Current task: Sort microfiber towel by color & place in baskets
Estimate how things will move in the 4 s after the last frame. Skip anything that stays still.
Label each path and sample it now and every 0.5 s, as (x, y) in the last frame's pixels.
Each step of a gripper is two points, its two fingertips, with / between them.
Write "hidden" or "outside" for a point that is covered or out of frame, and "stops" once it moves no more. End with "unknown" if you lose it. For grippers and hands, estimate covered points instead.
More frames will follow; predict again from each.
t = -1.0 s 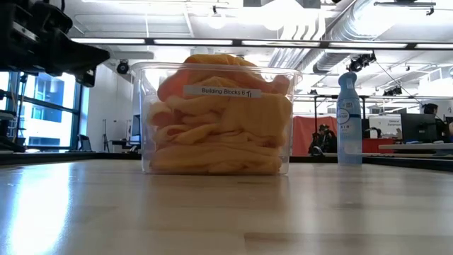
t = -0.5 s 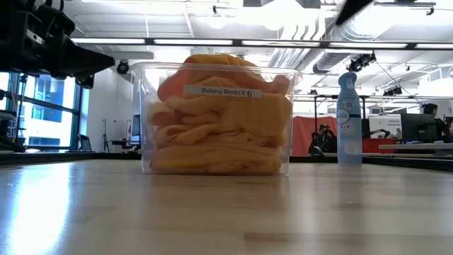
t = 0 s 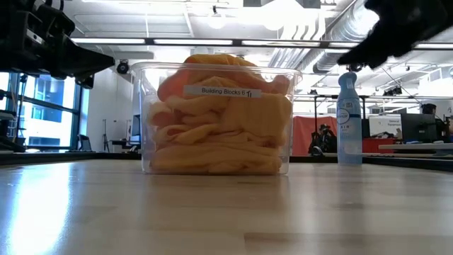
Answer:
robot's right gripper: (336, 59)/(336, 59) (353, 56)/(353, 56) (366, 45)/(366, 45) (353, 64)/(353, 64) stops

